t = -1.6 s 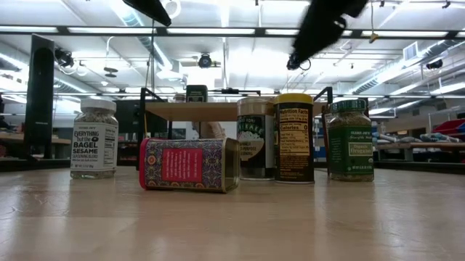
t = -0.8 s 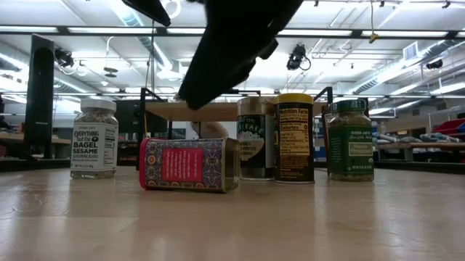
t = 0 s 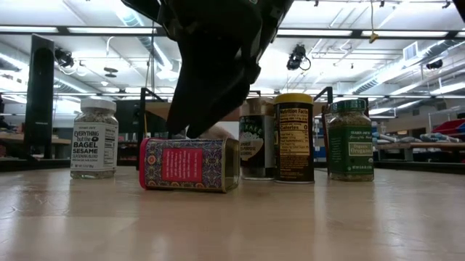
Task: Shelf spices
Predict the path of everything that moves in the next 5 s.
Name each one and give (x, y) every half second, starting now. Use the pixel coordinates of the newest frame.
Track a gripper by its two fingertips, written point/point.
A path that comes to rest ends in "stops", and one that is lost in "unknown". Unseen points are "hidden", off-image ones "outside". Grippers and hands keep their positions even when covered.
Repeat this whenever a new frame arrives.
robot's left gripper: (169, 27)/(167, 23) (168, 27)/(166, 23) (163, 34)/(156, 28) (192, 62)/(178, 57) (166, 131)/(121, 122) (178, 133)/(143, 133) (208, 110)/(180, 112) (214, 106)/(199, 104) (194, 149)/(158, 162) (193, 162)/(156, 184) (186, 168)/(150, 184)
robot's right gripper: (174, 129)/(191, 135) (174, 127)/(188, 135) (168, 18)/(176, 34) outside outside outside outside stops

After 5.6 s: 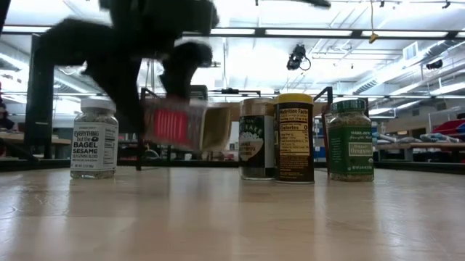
red patterned paprika tin: (187, 125) (190, 66) (206, 59) (206, 68) (200, 83) (197, 86) (197, 84) (199, 84) (201, 86) stops
robot's left gripper: (179, 123)/(141, 134) (186, 62)/(158, 72) (201, 52)/(181, 64) (208, 52)/(188, 64) (202, 72)/(179, 79) (202, 74)/(178, 81) (205, 74)/(178, 83) (206, 69)/(181, 81) (209, 62)/(183, 78) (214, 23)/(195, 46) outside

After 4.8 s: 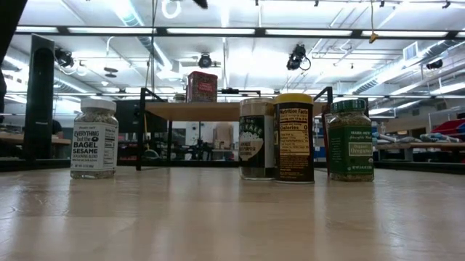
red patterned paprika tin: (202, 87) (202, 87) (202, 87) (202, 87) (202, 87) (202, 87) (202, 87) (202, 87) (207, 88) (210, 89) (214, 89)
robot's left gripper: outside/(204, 9) outside (193, 27)/(193, 27) outside outside outside (181, 47)/(181, 47) (184, 80)/(184, 80) (192, 87)/(192, 87) (195, 86)/(195, 86) (200, 82)/(200, 82)

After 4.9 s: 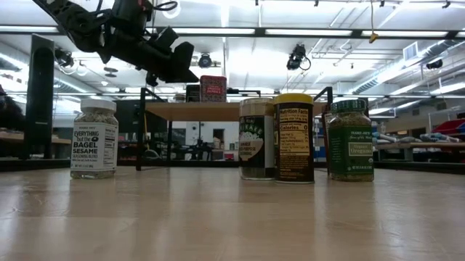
red patterned paprika tin: (213, 89) (220, 89) (222, 89) stops
robot's left gripper: (199, 80)/(199, 80) (205, 85)/(205, 85) (208, 74)/(208, 74) (215, 87)/(215, 87) (220, 100)/(220, 100) (221, 94)/(221, 94) (222, 94)/(222, 94) (221, 96)/(221, 96) (223, 91)/(223, 91) (207, 14)/(207, 14) outside

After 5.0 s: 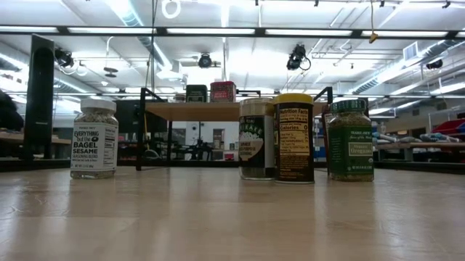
robot's left gripper: outside outside (163, 8)/(163, 8) (163, 11)/(163, 11) (163, 12)/(163, 12) (164, 14)/(164, 14) (167, 19)/(167, 19) (167, 23)/(167, 23) (163, 40)/(163, 40) (158, 68)/(158, 68) (153, 59)/(148, 51)
robot's right gripper: outside (215, 78)/(215, 78) (227, 91)/(227, 91) (229, 98)/(229, 98) (230, 98)/(230, 98) (217, 87)/(217, 87) (220, 88)/(220, 88) (191, 47)/(191, 47) (213, 11)/(213, 12) outside/(238, 2) outside/(241, 4)

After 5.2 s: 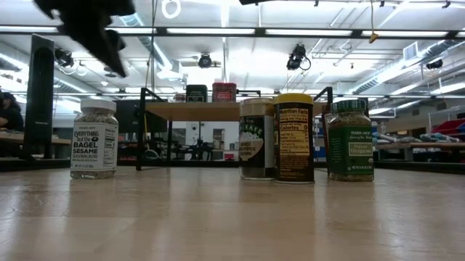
white-lidded bagel seasoning jar: (95, 139) (95, 139) (95, 139) (95, 139) (95, 139) (95, 139) (95, 139) (97, 140) (94, 139) (98, 139) (147, 90)
robot's left gripper: (127, 76)/(118, 68) (100, 89)/(86, 82) (95, 88)/(76, 80) (97, 92)/(80, 85) (98, 96)/(77, 91) (102, 98)/(83, 93) (102, 106)/(83, 101) (102, 113)/(84, 112) (104, 120)/(81, 116) (104, 129)/(86, 129) (140, 92)/(125, 90)
robot's right gripper: outside outside/(246, 6) outside/(246, 5) (265, 20)/(259, 34) (264, 23)/(259, 34) (265, 19)/(260, 30) (265, 19)/(260, 30) (265, 19)/(260, 30) (265, 18)/(260, 30) (265, 19)/(260, 30) (271, 3)/(265, 16)

